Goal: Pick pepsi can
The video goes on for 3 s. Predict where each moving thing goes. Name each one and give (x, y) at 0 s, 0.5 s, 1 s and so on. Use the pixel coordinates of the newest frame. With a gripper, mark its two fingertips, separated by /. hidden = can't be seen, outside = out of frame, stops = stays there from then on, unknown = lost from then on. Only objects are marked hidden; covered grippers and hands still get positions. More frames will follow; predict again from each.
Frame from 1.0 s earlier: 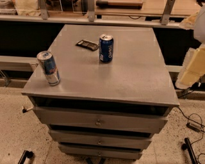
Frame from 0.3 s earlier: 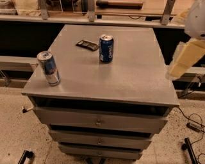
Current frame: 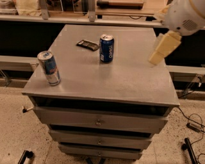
blue pepsi can: (106, 49) (106, 49) (106, 49) (106, 49) (106, 49) (103, 47) (100, 40)
robot gripper with yellow fingers: (152, 63)/(154, 16) (129, 56)/(135, 16) (116, 54)/(122, 20) (107, 54)/(113, 26) (97, 53)/(104, 32) (96, 47)/(99, 34) (92, 42)/(96, 27)

